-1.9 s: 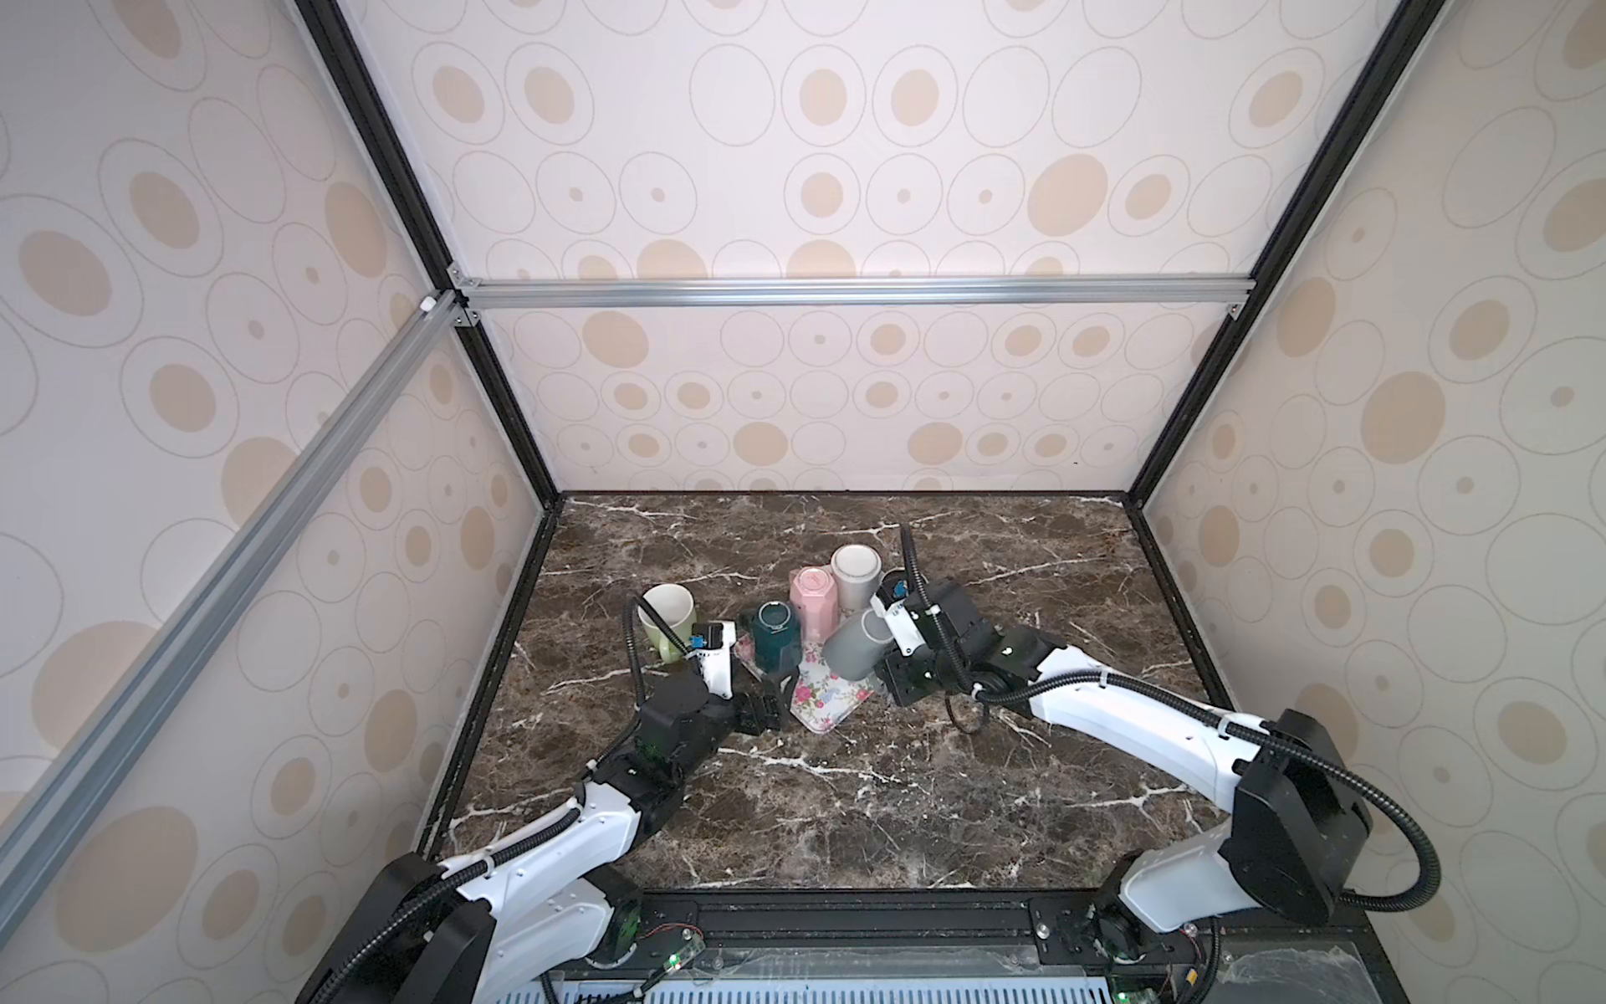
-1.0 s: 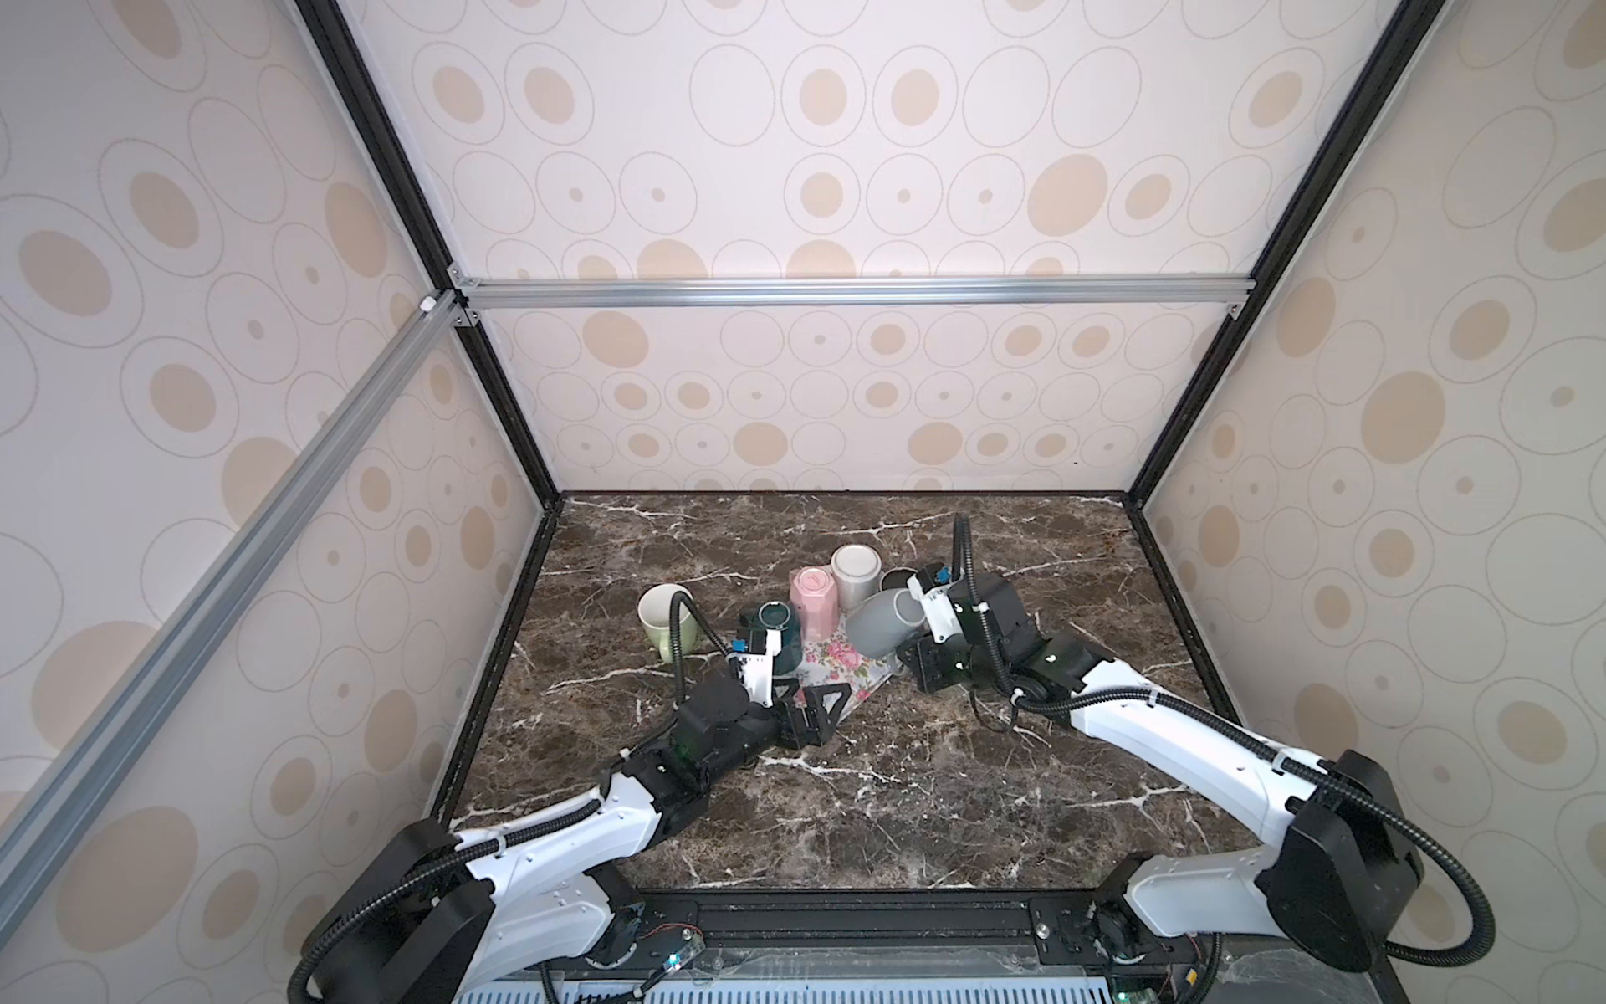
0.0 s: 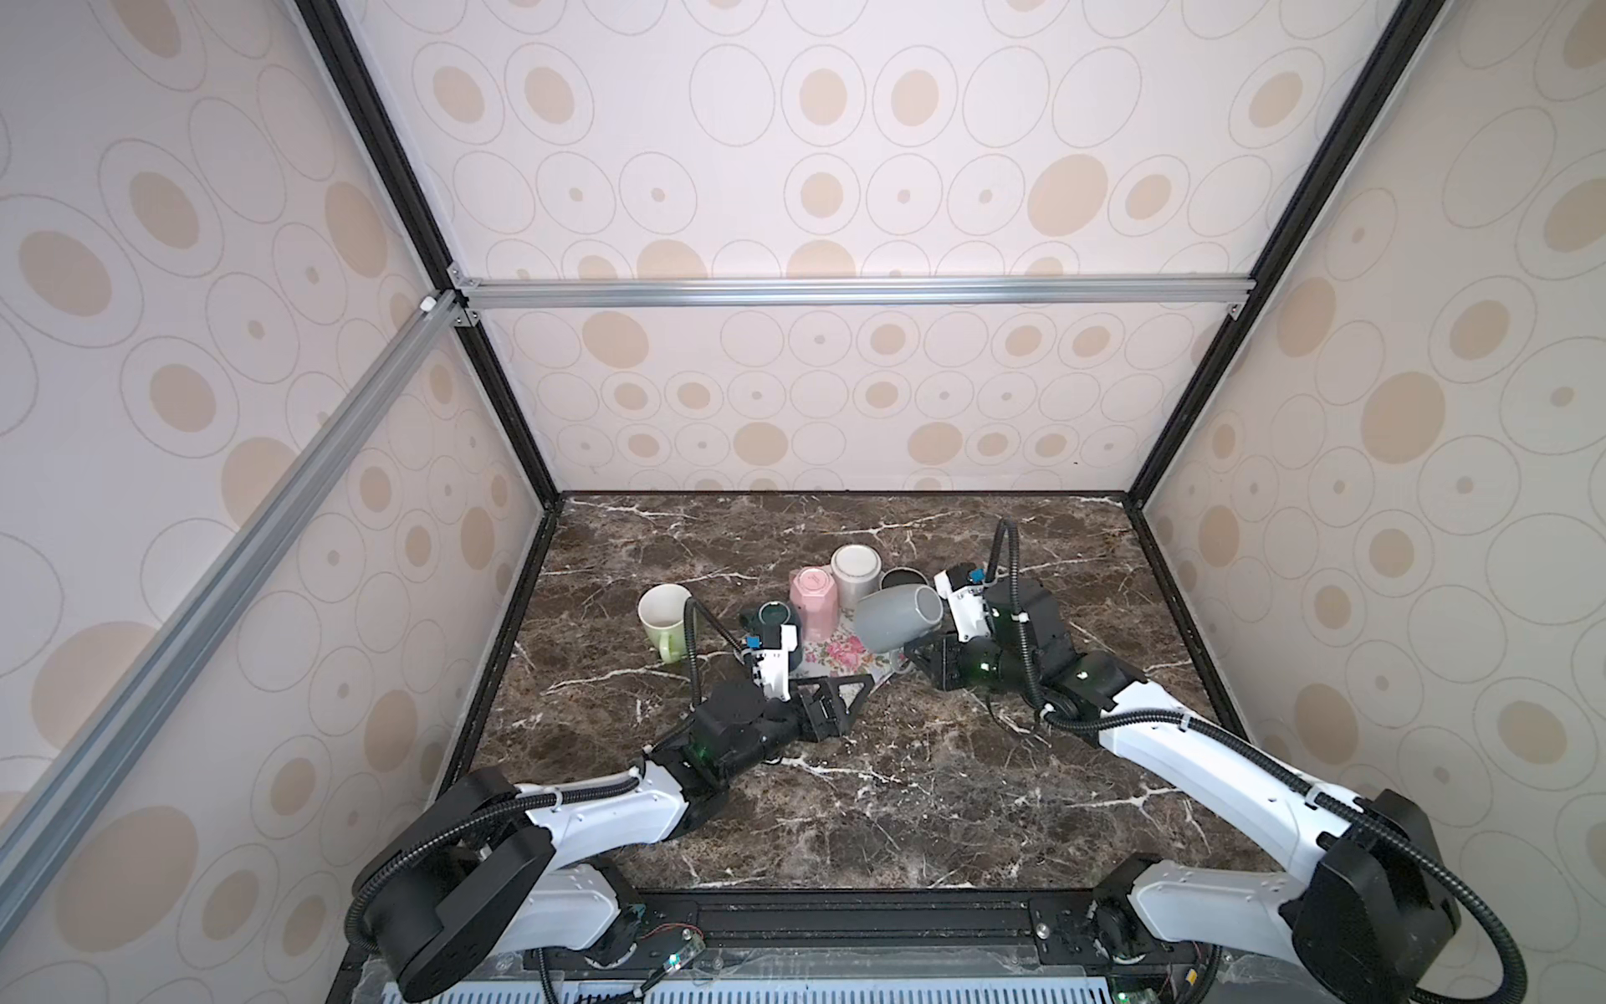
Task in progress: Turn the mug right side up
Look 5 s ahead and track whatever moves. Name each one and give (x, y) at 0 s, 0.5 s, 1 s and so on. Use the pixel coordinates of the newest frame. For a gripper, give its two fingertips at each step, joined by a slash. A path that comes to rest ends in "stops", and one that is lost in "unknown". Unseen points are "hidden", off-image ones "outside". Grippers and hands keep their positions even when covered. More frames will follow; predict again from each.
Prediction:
left gripper: (876, 678)/(856, 668) (887, 670)/(869, 660) (901, 663)/(883, 653) (903, 660)/(888, 650) (908, 654)/(893, 646) (908, 650)/(896, 643) (911, 647)/(899, 639) (911, 645)/(899, 638) (906, 645)/(896, 638) stops

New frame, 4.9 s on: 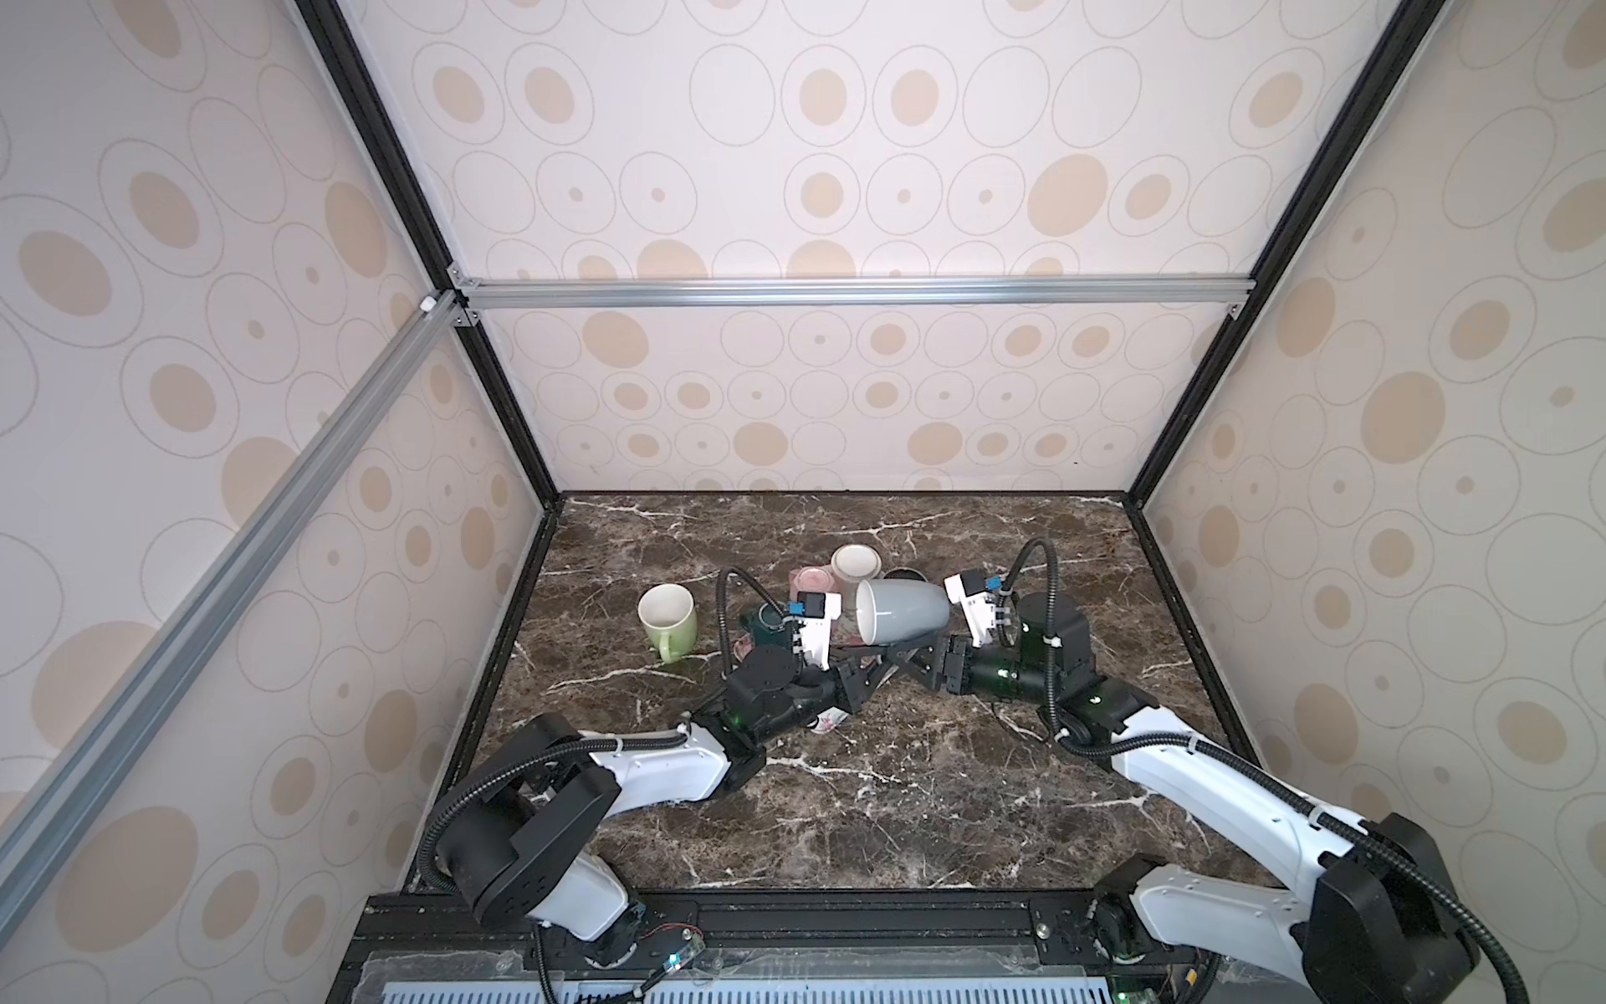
grey mug: (901, 610) (881, 614) (785, 569) (670, 545) (614, 569) (608, 603) (612, 620) stops
left gripper: (903, 653)/(896, 648) (876, 653)/(866, 648) (789, 612)/(779, 609) (693, 590)/(683, 587) (632, 608)/(622, 605) (622, 633)/(612, 630) (637, 646)/(627, 642) (651, 648)/(639, 641) (655, 643)/(637, 627) (657, 633)/(627, 605) (660, 655)/(625, 638)
right gripper: (886, 660)/(901, 640) (910, 656)/(925, 640) (929, 666)/(944, 650) (939, 676)/(954, 658) stops

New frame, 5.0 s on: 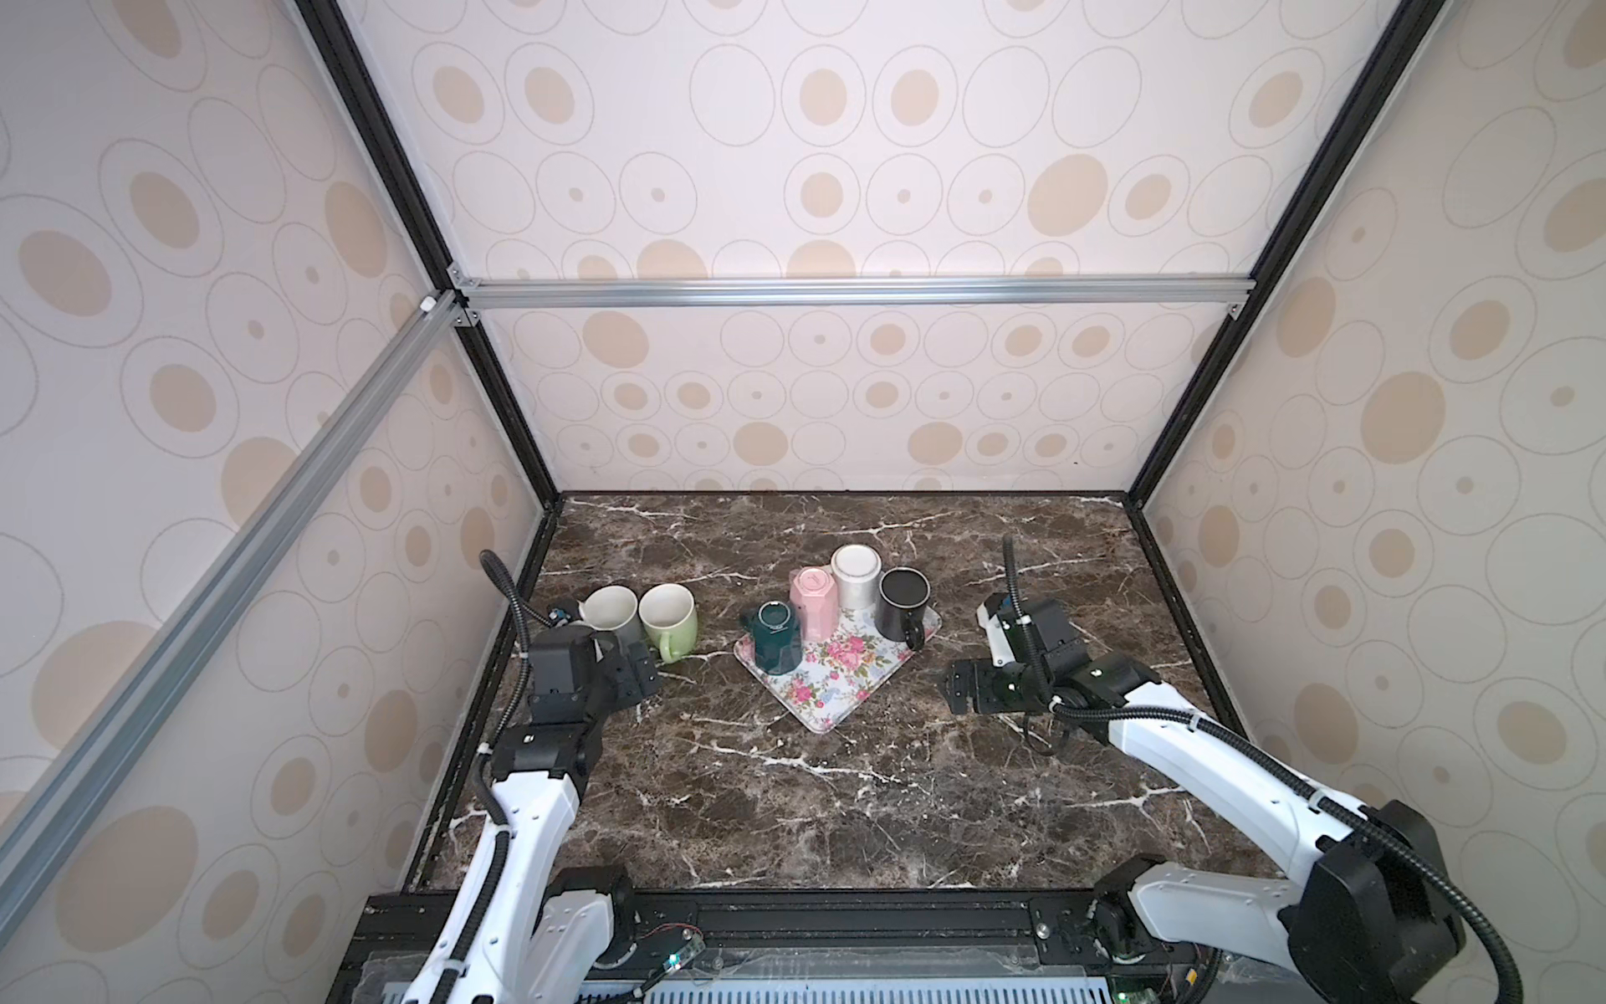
left gripper: (660, 655)/(625, 638) (673, 663)/(649, 642) (687, 670)/(673, 646) (700, 678)/(698, 650) stops
right gripper: (936, 688)/(956, 663) (926, 671)/(946, 649) (916, 654)/(936, 636) (906, 638)/(926, 622) (910, 638)/(924, 626) (911, 634)/(921, 627) (911, 633)/(921, 627) (903, 653)/(913, 648) stops

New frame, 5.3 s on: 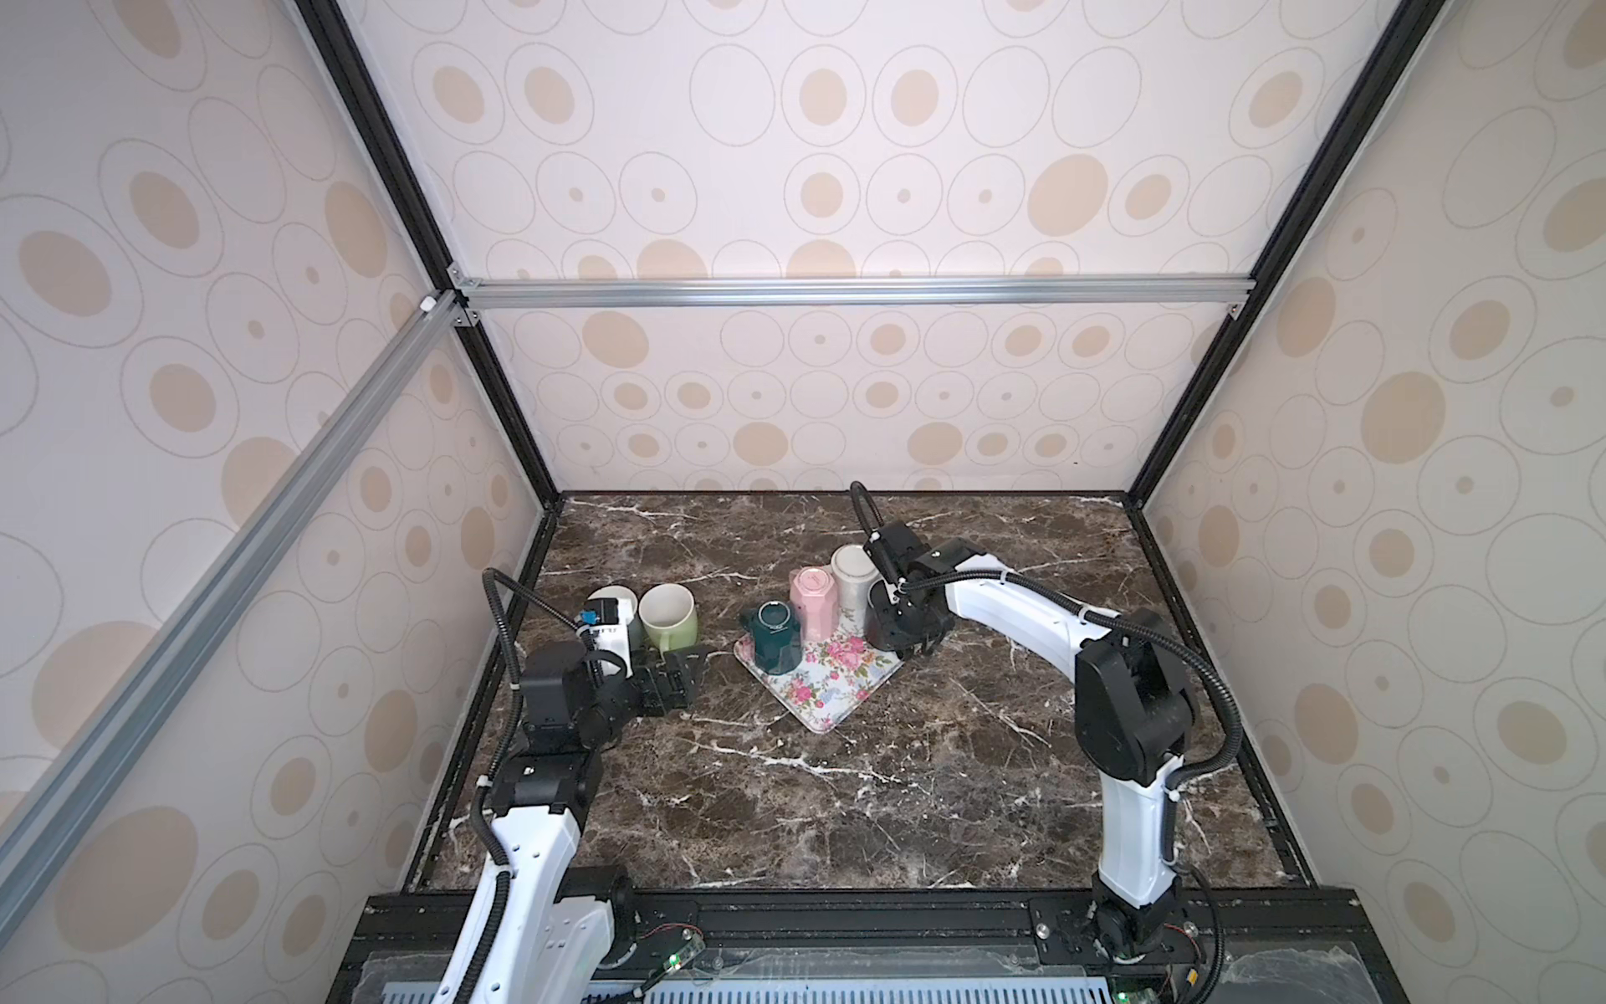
black mug: (891, 617) (891, 627) (886, 633) (882, 629) (884, 605) (889, 582) (892, 565) stops
left gripper: (705, 678)/(703, 650) (705, 678)/(703, 650) (705, 675)/(703, 648) (718, 650)/(705, 630) (771, 633)/(754, 617) (844, 637)/(825, 623) (883, 639)/(867, 630) (893, 630)/(878, 622) (898, 625)/(883, 615) stops
right gripper: (898, 653)/(908, 648) (896, 663)/(906, 658) (891, 668)/(901, 660) (891, 659)/(900, 651) (897, 635)/(904, 627) (899, 616)/(907, 609) stops

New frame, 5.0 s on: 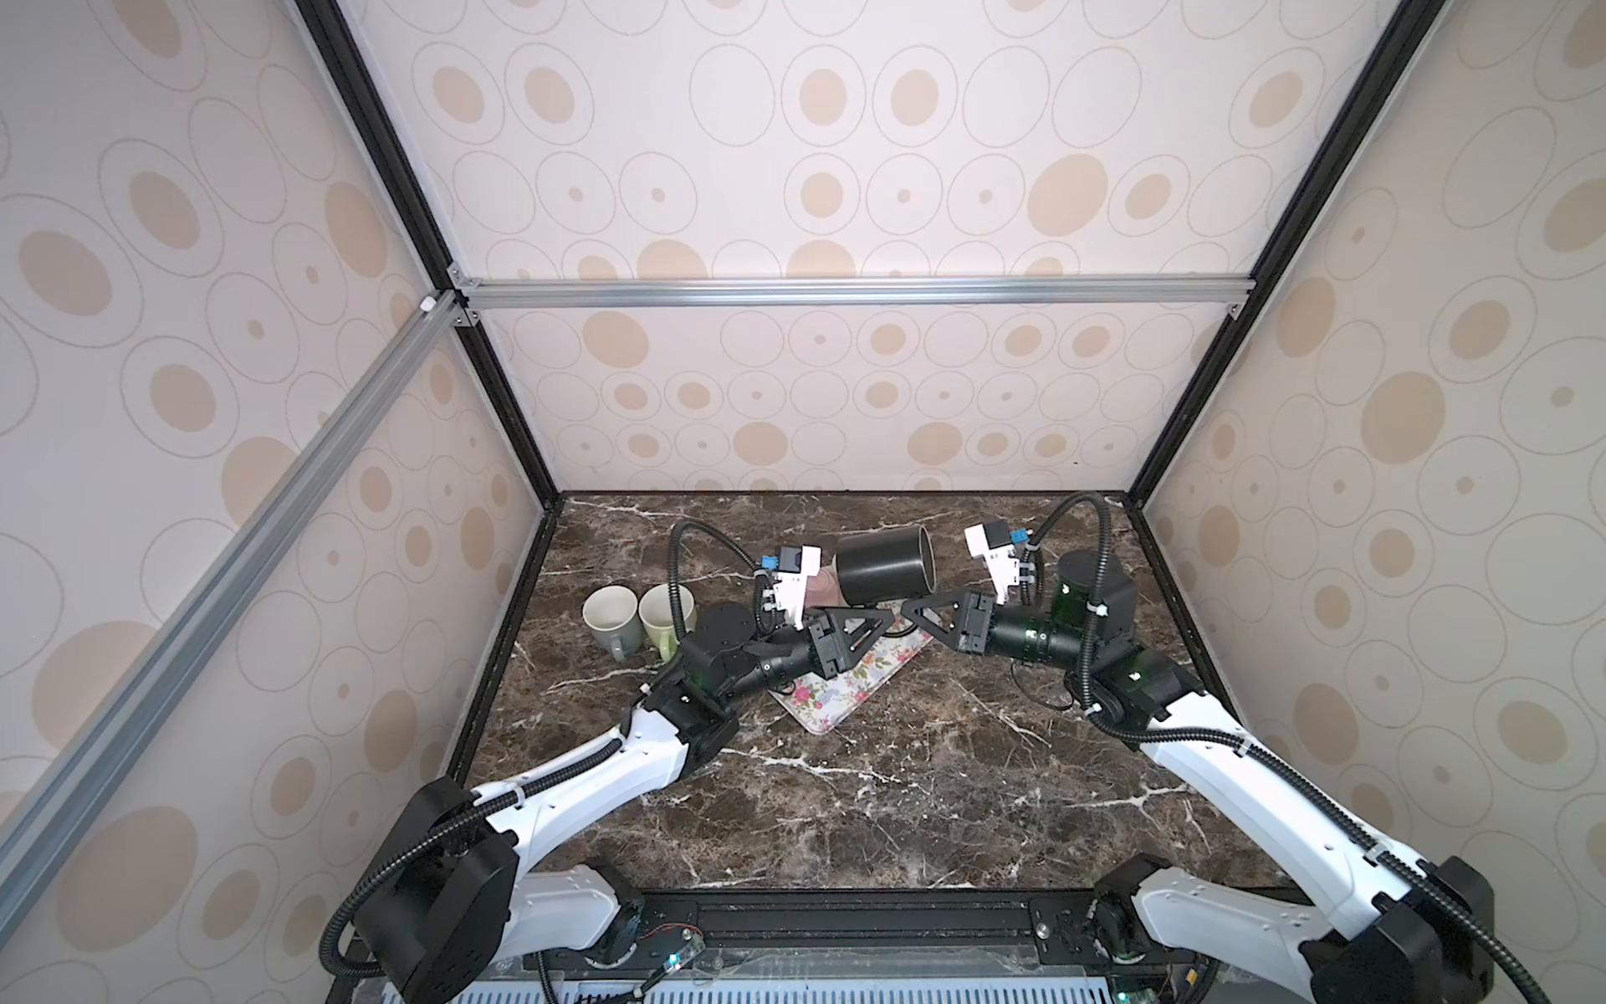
black mug: (883, 567) (882, 566) (881, 563) (880, 558) (875, 564) (859, 583) (832, 610) (761, 610) (698, 595) hidden hidden
left gripper: (891, 617)/(881, 607) (888, 612)/(879, 605) (885, 605)/(878, 600) (883, 601)/(875, 596) (875, 606)/(867, 601) (852, 622)/(845, 617) (825, 647)/(817, 642) (766, 652)/(756, 647) (697, 642)/(687, 637) (653, 640)/(643, 636) (608, 638)/(598, 635)
right gripper: (901, 610)/(908, 602) (898, 608)/(905, 601) (895, 606)/(903, 599) (893, 603)/(901, 594) (889, 606)/(899, 593) (887, 611)/(901, 596) (912, 628)/(927, 613) (937, 656)/(953, 639) (944, 673)/(961, 655) (944, 684)/(961, 666) (944, 694)/(961, 677)

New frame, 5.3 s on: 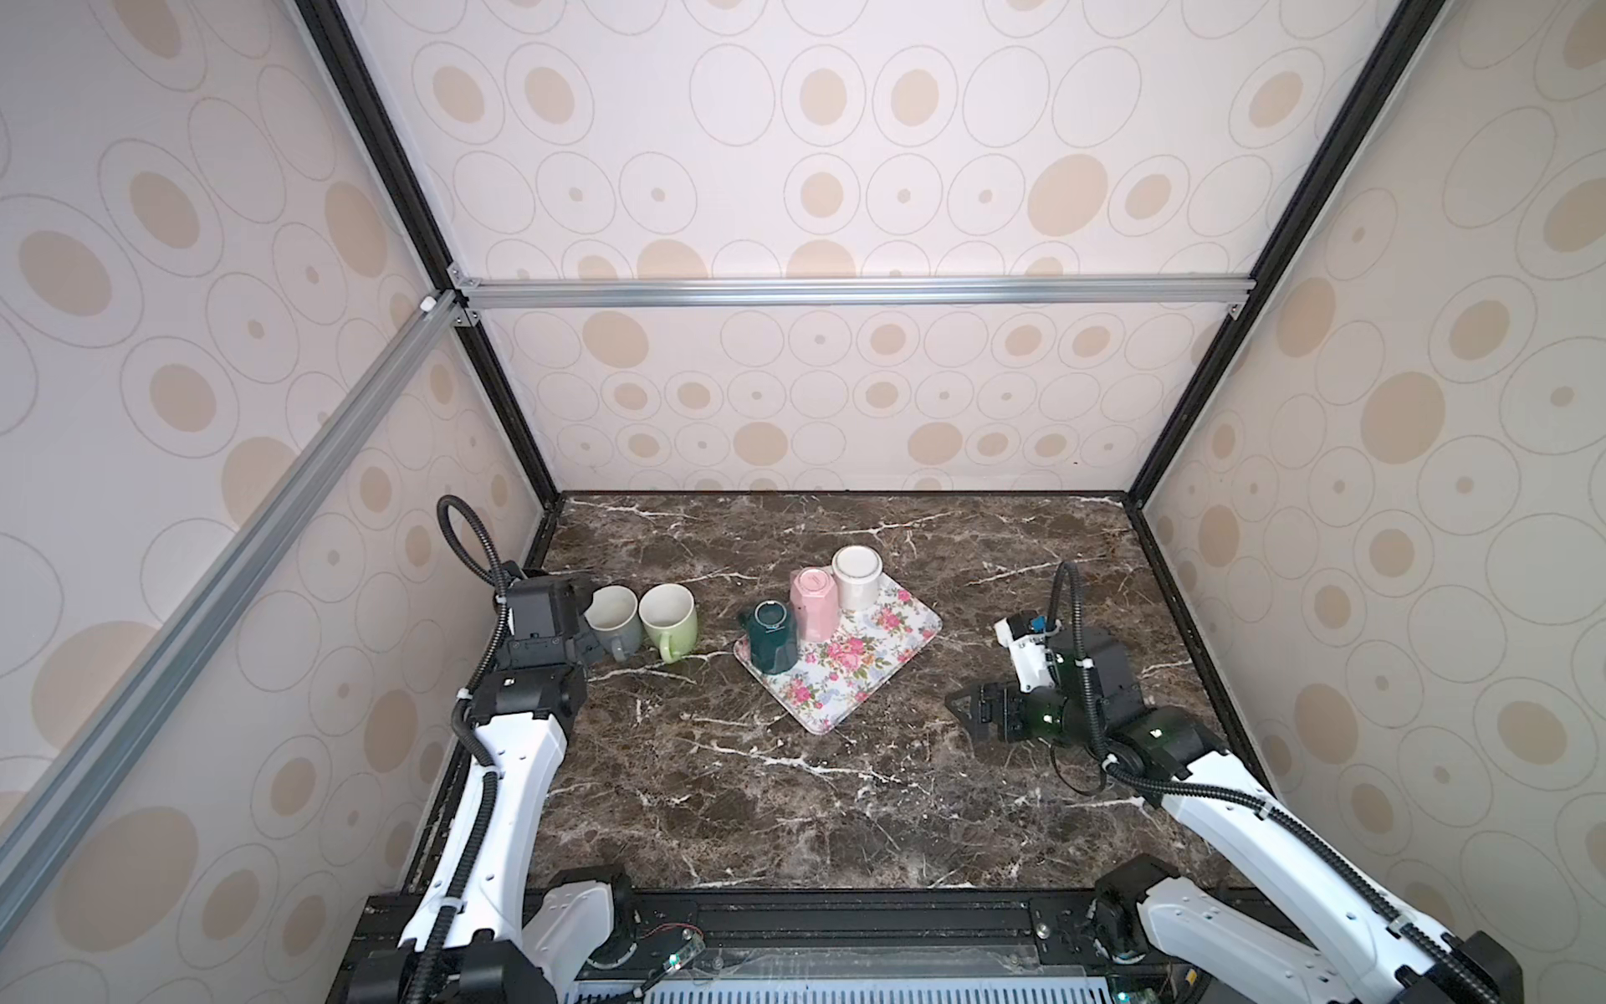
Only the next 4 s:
left gripper: (585, 638)/(575, 635) (593, 652)/(583, 650) (601, 667)/(591, 665) (610, 670)/(600, 668) (614, 670)/(599, 661) (622, 663)/(602, 645) (644, 651)/(618, 625) (708, 627)/(680, 605) (795, 638)/(770, 615)
right gripper: (944, 700)/(961, 683) (944, 704)/(961, 686) (944, 707)/(961, 690) (940, 712)/(957, 692) (937, 714)/(955, 693) (935, 714)/(952, 690) (933, 711)/(949, 683) (916, 695)/(934, 668) (903, 660)/(921, 633)

